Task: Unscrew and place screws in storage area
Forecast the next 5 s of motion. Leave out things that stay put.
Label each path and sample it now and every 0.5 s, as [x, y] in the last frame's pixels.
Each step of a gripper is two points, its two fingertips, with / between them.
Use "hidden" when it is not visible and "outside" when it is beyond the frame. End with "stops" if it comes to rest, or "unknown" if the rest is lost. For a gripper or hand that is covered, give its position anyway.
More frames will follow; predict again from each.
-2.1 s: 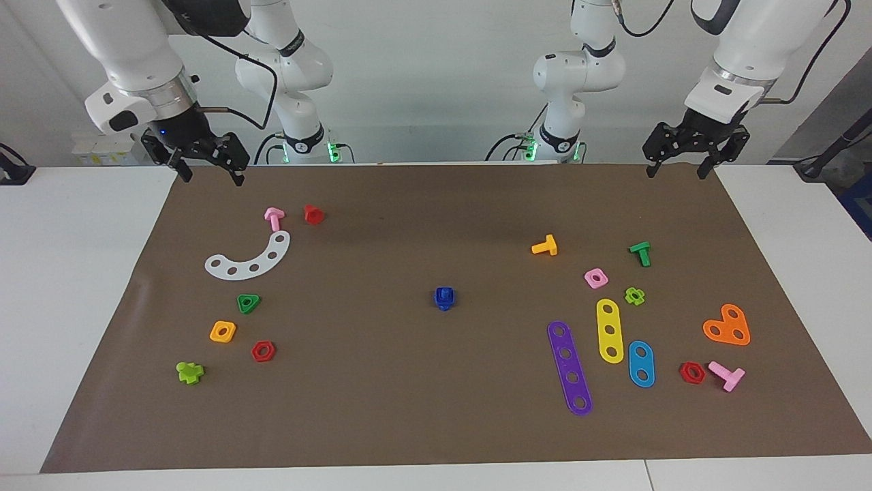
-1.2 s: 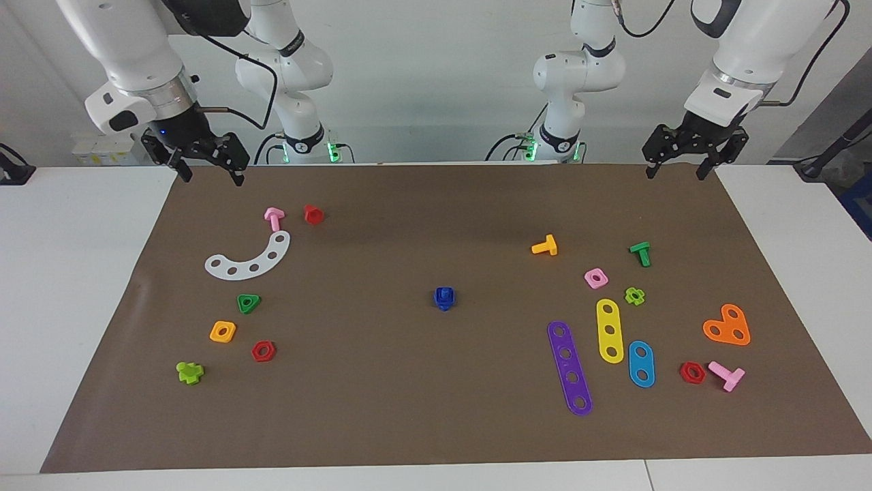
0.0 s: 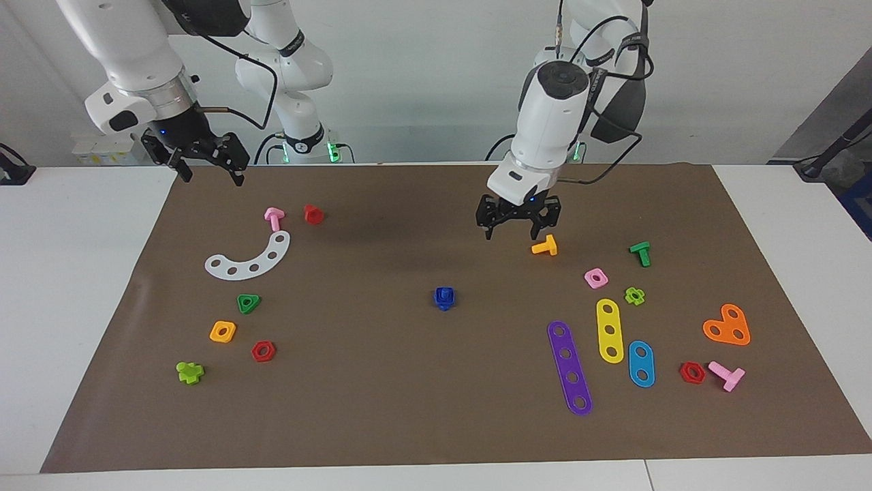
robot's left gripper: [491, 236]/[533, 236] [445, 267]/[483, 270] [431, 288]/[466, 290] [431, 293]/[464, 296] [433, 299]/[464, 302] [432, 298]/[461, 301] [430, 295]/[457, 298] [432, 295]/[456, 298] [435, 296]/[454, 297] [439, 292]/[457, 294] [438, 288]/[457, 289]

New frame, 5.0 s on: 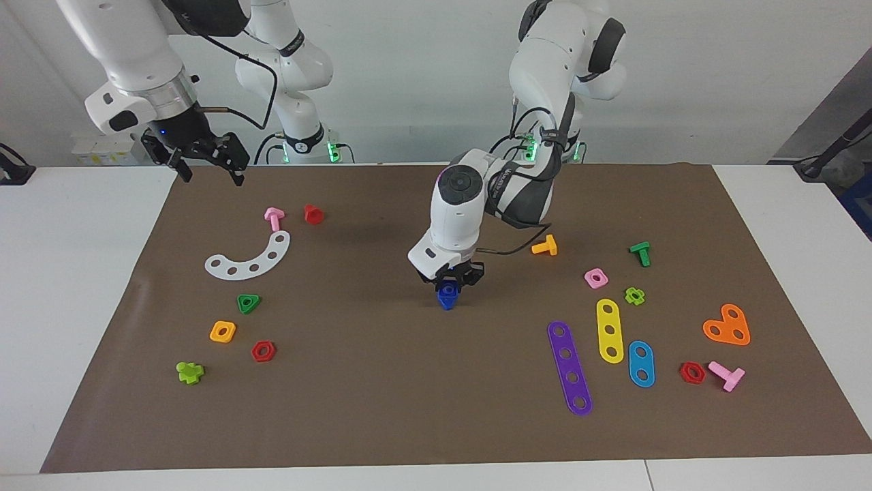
blue square nut: [447, 289] [503, 311] [551, 309] [561, 300] stops
blue triangle-head screw: [447, 299] [447, 299] [447, 299] [447, 299] [447, 299] [447, 299] [447, 299] [447, 299] [435, 301] [356, 304] [282, 299]
robot's left gripper: [439, 289]/[458, 289] [490, 307]/[510, 307] [544, 304]/[563, 307] [554, 295]/[572, 299] [554, 290]/[592, 298] [612, 263]/[654, 267] [650, 209]/[693, 210] [656, 184]/[702, 184] stops
robot's right gripper: [189, 178]/[238, 182] [189, 178]/[238, 182] [191, 178]/[240, 182] [252, 206]/[300, 206] [394, 255]/[436, 255] [430, 289]/[469, 287] [436, 300]/[463, 297] [445, 300]/[453, 300] [441, 303]/[449, 302] [334, 304]/[344, 304] [274, 300]/[283, 300]

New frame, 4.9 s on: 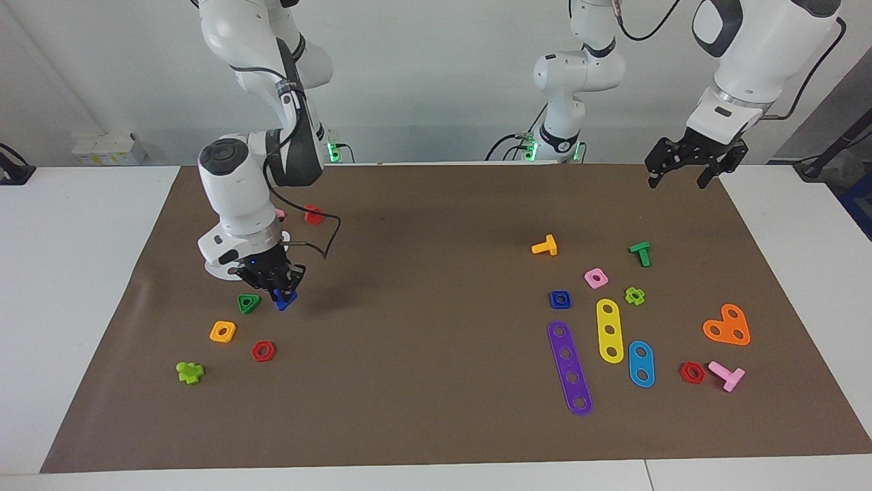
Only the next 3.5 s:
robot's right gripper: [277, 299]/[286, 299] [271, 301]/[279, 301] [263, 305]/[282, 306] [230, 280]/[272, 283] [184, 194]/[232, 198] [179, 180]/[227, 185] stops

